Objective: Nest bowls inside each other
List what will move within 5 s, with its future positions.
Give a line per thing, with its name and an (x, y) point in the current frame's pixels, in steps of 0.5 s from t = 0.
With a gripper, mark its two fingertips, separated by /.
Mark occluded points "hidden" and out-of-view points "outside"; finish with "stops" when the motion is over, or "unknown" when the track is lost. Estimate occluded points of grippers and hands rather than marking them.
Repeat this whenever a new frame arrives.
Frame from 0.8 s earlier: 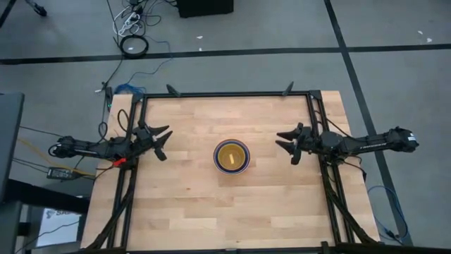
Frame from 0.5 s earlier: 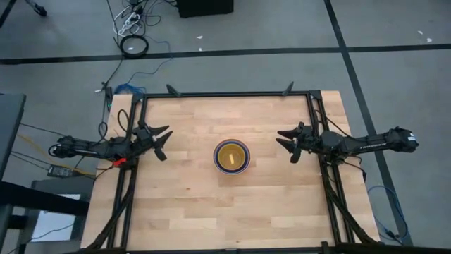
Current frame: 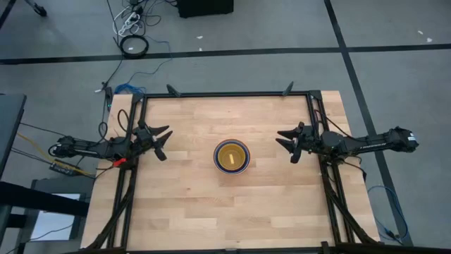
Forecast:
robot's left gripper: (169, 127)/(172, 132) (169, 127)/(172, 132) (169, 127)/(172, 132) (150, 116)/(155, 117) (168, 128)/(172, 133) (174, 139)/(176, 145) stops

